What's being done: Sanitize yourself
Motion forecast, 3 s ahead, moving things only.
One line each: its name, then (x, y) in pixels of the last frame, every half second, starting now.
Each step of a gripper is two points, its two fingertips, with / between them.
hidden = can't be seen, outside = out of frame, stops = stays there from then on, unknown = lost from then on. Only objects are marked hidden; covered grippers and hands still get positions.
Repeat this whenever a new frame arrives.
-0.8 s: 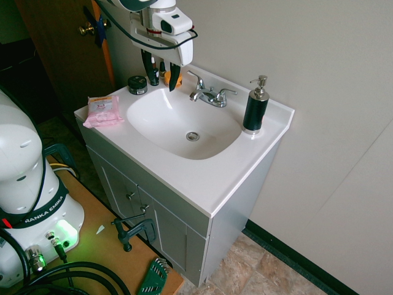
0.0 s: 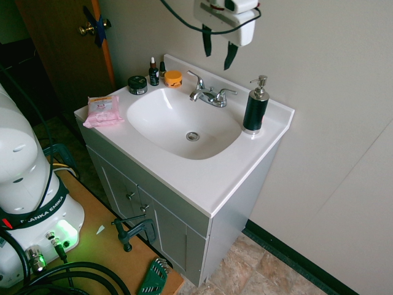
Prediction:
gripper: (232, 67)/(216, 54) (265, 66)/(252, 53) (268, 68)/(260, 60) (263, 75)/(260, 72) (261, 76)/(261, 76) (264, 75)/(264, 75) (263, 81)/(263, 81)

